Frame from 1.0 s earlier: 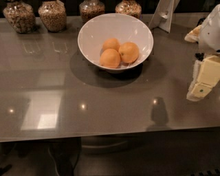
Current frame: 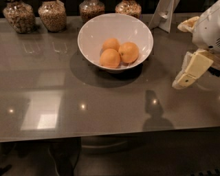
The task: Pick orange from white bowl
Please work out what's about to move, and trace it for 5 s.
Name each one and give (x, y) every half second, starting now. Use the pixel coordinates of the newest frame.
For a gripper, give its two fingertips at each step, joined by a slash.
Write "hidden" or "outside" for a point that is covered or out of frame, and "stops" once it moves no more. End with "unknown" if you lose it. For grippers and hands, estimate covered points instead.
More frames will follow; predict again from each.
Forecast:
gripper: (175, 86)/(179, 27) (164, 74)/(172, 16) (156, 66)/(166, 9) (152, 61)/(159, 11) (147, 56)/(152, 13) (143, 52)/(145, 15) (140, 51)/(142, 19) (138, 59)/(145, 15) (137, 62)/(146, 13) (133, 60)/(140, 15) (129, 56)/(133, 21)

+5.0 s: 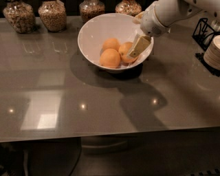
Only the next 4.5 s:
gripper: (129, 56)/(133, 21) (126, 56)/(129, 29) (126, 58)/(129, 34) (127, 60)/(129, 37) (126, 61)/(129, 39) (125, 63)/(128, 40) (125, 64)/(128, 41) (124, 64)/(128, 42) (124, 64)/(128, 43) (124, 61)/(126, 40)

